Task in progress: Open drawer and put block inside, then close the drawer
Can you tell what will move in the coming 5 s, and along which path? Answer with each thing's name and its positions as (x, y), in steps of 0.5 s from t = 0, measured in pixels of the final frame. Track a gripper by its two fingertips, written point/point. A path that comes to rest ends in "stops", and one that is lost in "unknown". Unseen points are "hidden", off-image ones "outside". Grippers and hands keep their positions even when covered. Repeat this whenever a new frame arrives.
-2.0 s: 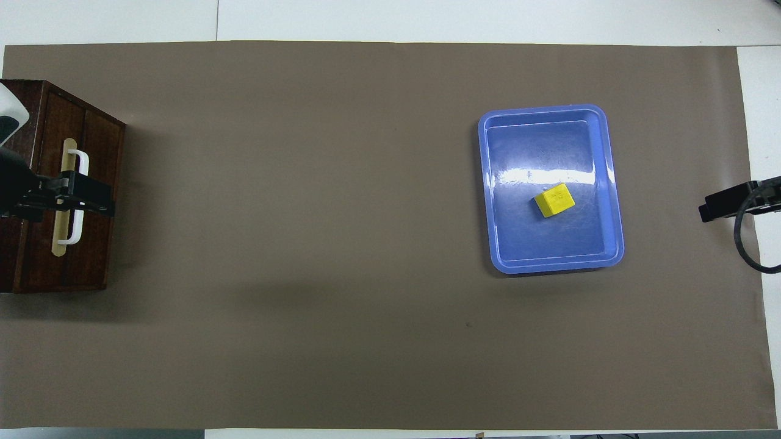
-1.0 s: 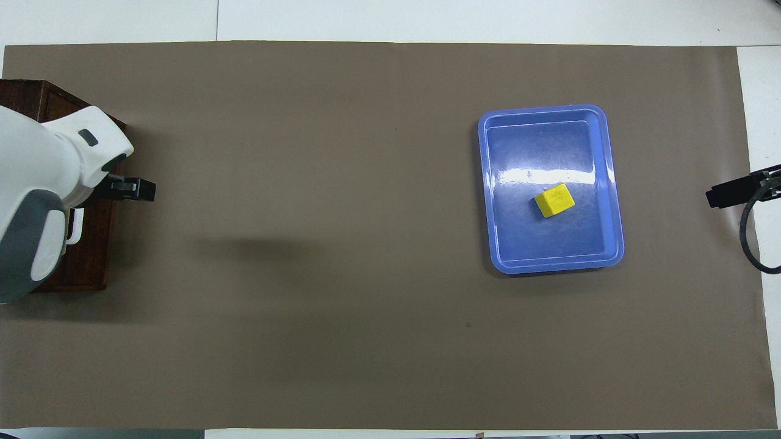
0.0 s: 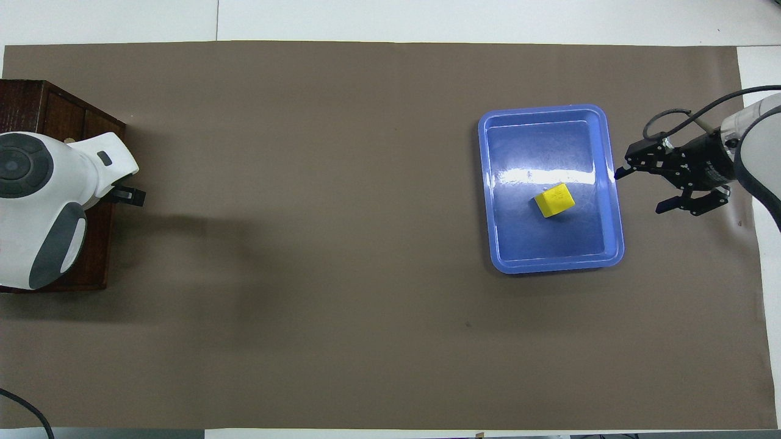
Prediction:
wooden drawer with white handle: (22, 193) (50, 193) (80, 193) (95, 193) stops
robot's left gripper: (126, 195)/(71, 183) (171, 192)/(118, 182) (206, 195)/(155, 185) (221, 198)/(170, 190) (221, 195)/(167, 191) (222, 166)/(165, 196) (295, 183)/(259, 239) (271, 172)/(263, 229) (272, 175)/(268, 229) (265, 172)/(264, 225) (269, 171)/(270, 222)
robot's right gripper: (658, 206)/(619, 175) (619, 212)/(589, 177) (594, 207)/(568, 172) (578, 196)/(556, 159) (573, 194)/(552, 157) (570, 202)/(549, 164) (571, 207)/(550, 169) (588, 206)/(571, 165) (585, 211)/(573, 168) (558, 209)/(549, 167) (559, 214)/(549, 172)

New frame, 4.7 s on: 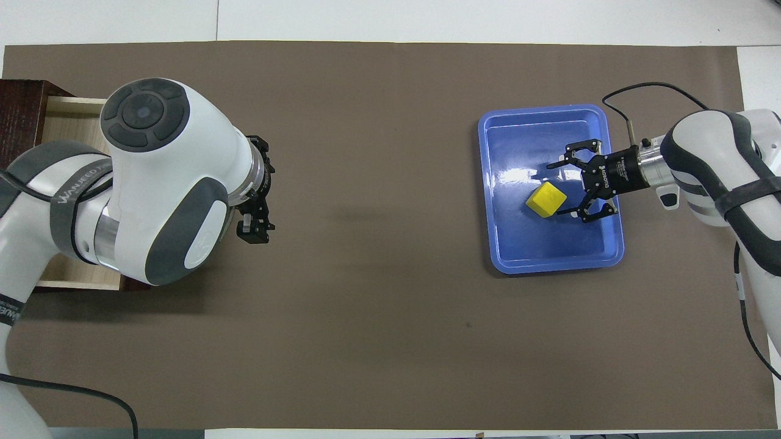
robot's right gripper: (558, 210)/(548, 168) (560, 214)/(549, 172) (570, 212)/(563, 169) (566, 210)/(566, 166) (554, 221)/(555, 177) (553, 226)/(556, 182) (553, 220)/(560, 176) (547, 221)/(556, 178) (537, 221)/(547, 178) (540, 223)/(550, 181) (537, 214)/(542, 189)

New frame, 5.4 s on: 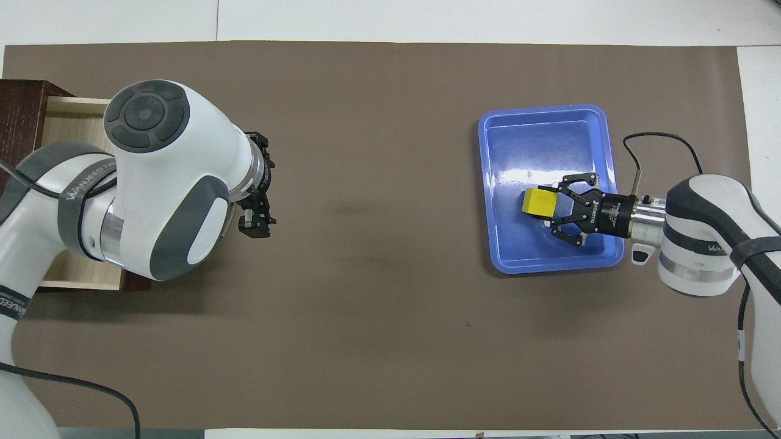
yellow block: (539, 202) (513, 180) (450, 168) (398, 172) (369, 177) (367, 172) (366, 171) (366, 173) (367, 175) (370, 177) (311, 166)
robot's left gripper: (267, 166)/(269, 218) (268, 167)/(269, 218) (271, 163)/(272, 215) (292, 158)/(292, 210) (320, 155)/(328, 206) (330, 150)/(341, 200) (350, 157)/(359, 208) (356, 158)/(363, 199) (357, 160)/(362, 192) (363, 165)/(368, 195) (329, 157)/(334, 187)
robot's right gripper: (533, 214)/(538, 189) (509, 193)/(511, 166) (445, 174)/(445, 146) (384, 195)/(380, 166) (368, 193)/(365, 164) (365, 188)/(363, 158) (364, 188)/(362, 158) (364, 190)/(363, 160) (365, 191)/(363, 161) (371, 193)/(368, 146) (378, 190)/(375, 137)

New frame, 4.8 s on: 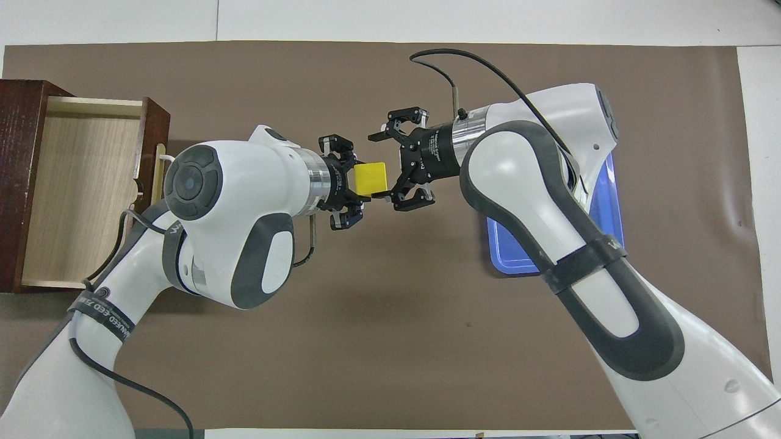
yellow block: (371, 178) (223, 149) (107, 168) (93, 183) (93, 189) (93, 189) (90, 191) hidden hidden hidden hidden
wooden drawer with white handle: (96, 193) (96, 193) (96, 193) (96, 193) (96, 193) (96, 193) (91, 194) (31, 193) (22, 194) stops
robot's left gripper: (360, 164)/(365, 195) (214, 135)/(220, 169) (80, 154)/(83, 188) (86, 176)/(87, 208) (80, 166)/(80, 219) (163, 159)/(147, 211) (153, 170)/(140, 219) (73, 166)/(67, 216) (63, 170)/(53, 220) (114, 162)/(87, 213) (119, 203)/(57, 227)
robot's right gripper: (375, 193)/(372, 140) (413, 177)/(407, 124) (502, 169)/(483, 117) (595, 178)/(555, 143) (689, 175)/(631, 168) (765, 199)/(697, 204) (762, 191)/(695, 197) stops

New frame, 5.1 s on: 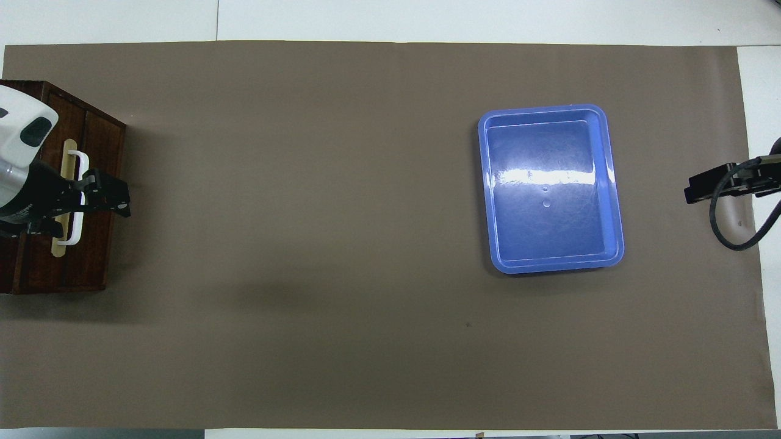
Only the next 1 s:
robot's left gripper: (122, 208)/(58, 229) (139, 208)/(78, 216) (134, 202)/(71, 208)

